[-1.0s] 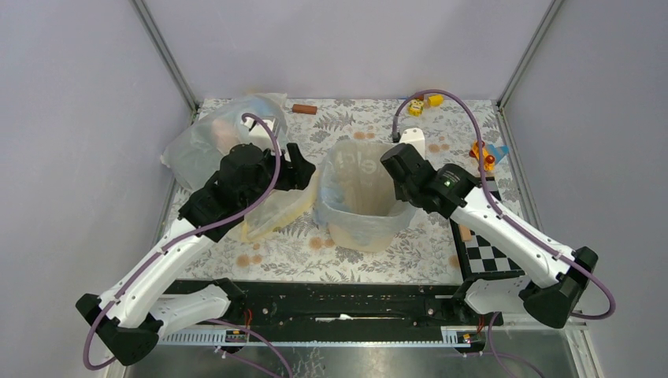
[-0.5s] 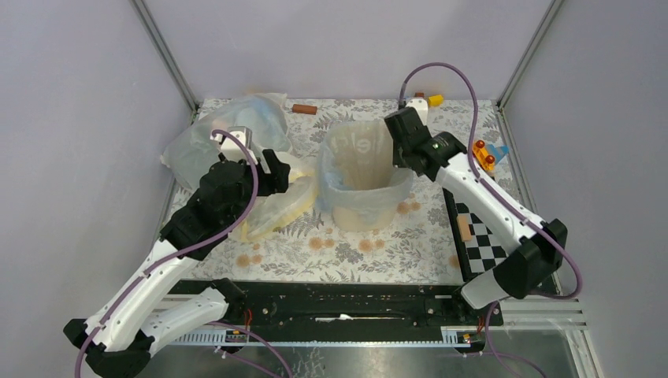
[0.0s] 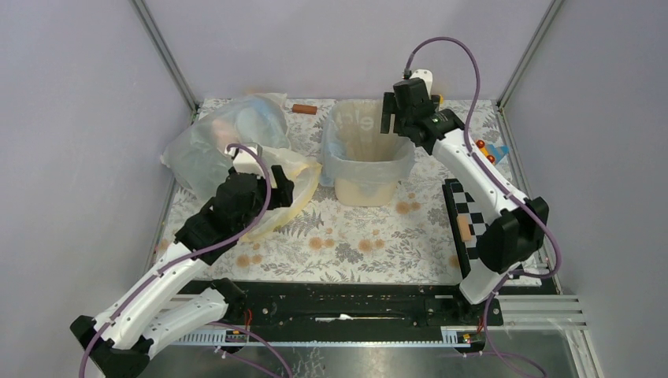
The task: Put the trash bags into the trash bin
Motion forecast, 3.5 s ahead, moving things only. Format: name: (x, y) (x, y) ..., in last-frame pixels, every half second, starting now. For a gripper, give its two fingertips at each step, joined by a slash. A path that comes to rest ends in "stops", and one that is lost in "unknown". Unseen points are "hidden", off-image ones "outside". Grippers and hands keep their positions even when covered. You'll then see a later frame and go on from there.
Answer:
robot's left gripper: (266, 183)/(292, 183) (275, 202)/(303, 200) (281, 209)/(307, 209) (251, 193)/(281, 192) (222, 199)/(252, 192) (230, 190)/(259, 186) (232, 181)/(260, 178) (232, 182)/(260, 179)
robot's right gripper: (389, 124)/(420, 125) (422, 143)/(457, 145) (428, 196)/(458, 200) (442, 192)/(472, 199) (441, 192)/(469, 196) (441, 183)/(469, 188) stops

